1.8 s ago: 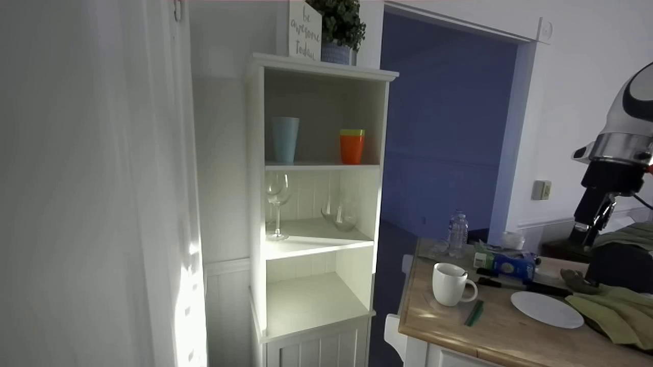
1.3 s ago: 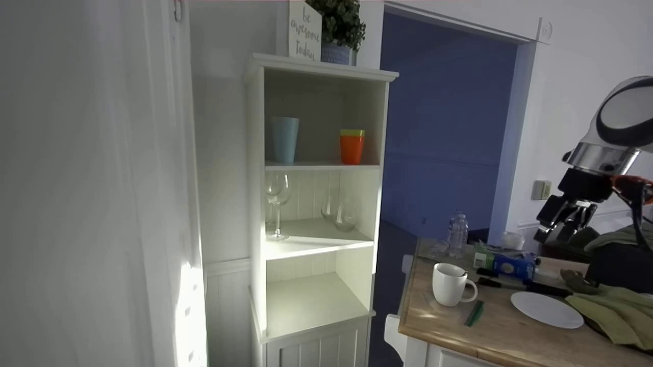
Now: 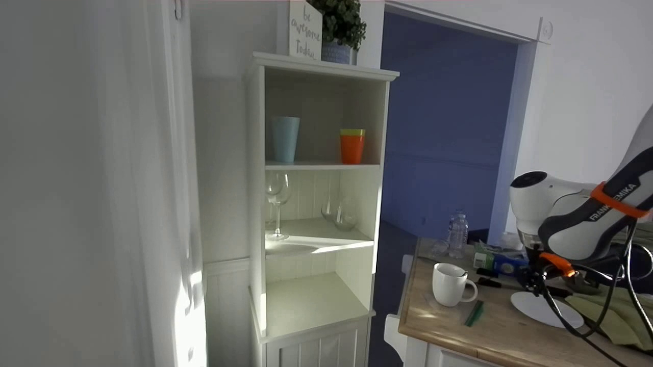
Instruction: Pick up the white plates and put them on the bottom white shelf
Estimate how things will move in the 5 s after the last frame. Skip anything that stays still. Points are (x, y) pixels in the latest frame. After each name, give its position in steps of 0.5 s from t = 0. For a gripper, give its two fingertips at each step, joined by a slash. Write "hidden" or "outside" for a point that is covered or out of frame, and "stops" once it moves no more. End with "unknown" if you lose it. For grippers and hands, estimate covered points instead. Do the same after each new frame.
white plate: (547, 310) (547, 310) (547, 310) (547, 310) (547, 310) (548, 310) (552, 310) (559, 311) (560, 311) (563, 310) (567, 305)
gripper: (569, 282)/(536, 293) (569, 282)/(535, 293) (565, 289)/(534, 303) (552, 294)/(524, 308) (542, 298)/(516, 312) (543, 297)/(518, 312) (538, 303)/(524, 312) (533, 308)/(530, 310) (533, 305)/(530, 307) (536, 299)/(534, 301) (542, 297)/(540, 299)

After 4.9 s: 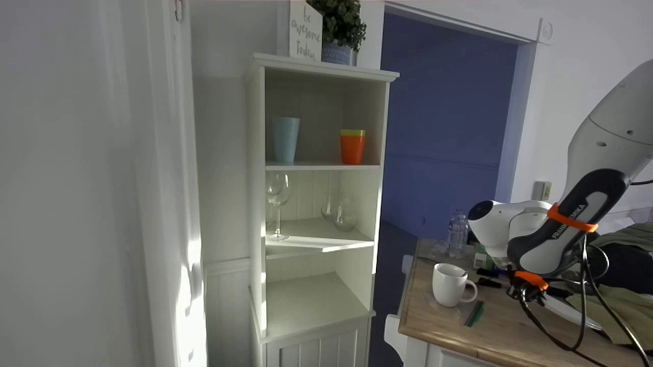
white plate: (567, 310) (566, 301) hidden hidden (439, 249) (415, 264) (392, 278) (355, 291) (315, 305) (303, 303) (302, 303)
gripper: (542, 300)/(540, 302) (543, 295)/(542, 297) (513, 277)/(513, 279) (478, 257)/(478, 260) (446, 268)/(446, 271) (447, 269)/(446, 272) (419, 291)/(420, 294) (367, 305)/(368, 307) (325, 317)/(326, 319) (308, 314)/(309, 317) (307, 314)/(308, 316)

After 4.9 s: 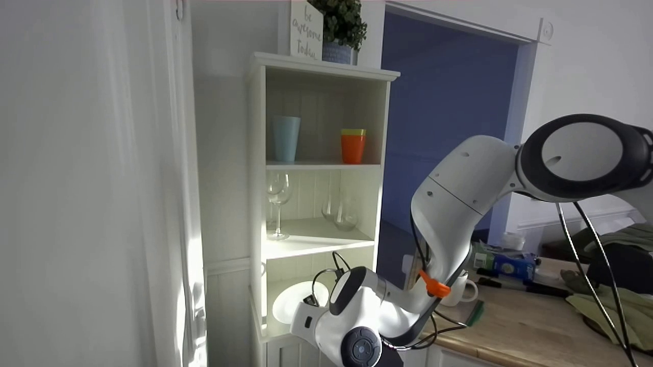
gripper: (307, 314)/(308, 316) (312, 313)/(313, 315) (309, 308)/(310, 310) (307, 309)/(308, 311) (304, 309)/(305, 312) (302, 312)/(303, 314) (301, 310)/(301, 313) (299, 310)/(299, 312) (298, 307)/(298, 310) (295, 300)/(299, 313) (292, 296)/(298, 318)

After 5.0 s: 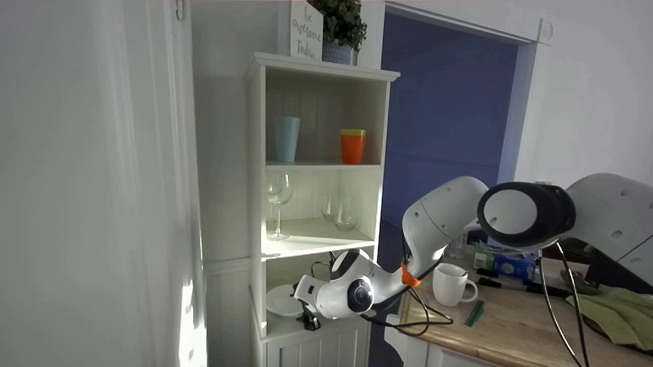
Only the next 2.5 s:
gripper: (292, 296)/(298, 318) (290, 296)/(297, 325) (295, 304)/(299, 335) (314, 315)/(316, 350) (359, 318)/(356, 351) (382, 313)/(380, 347)

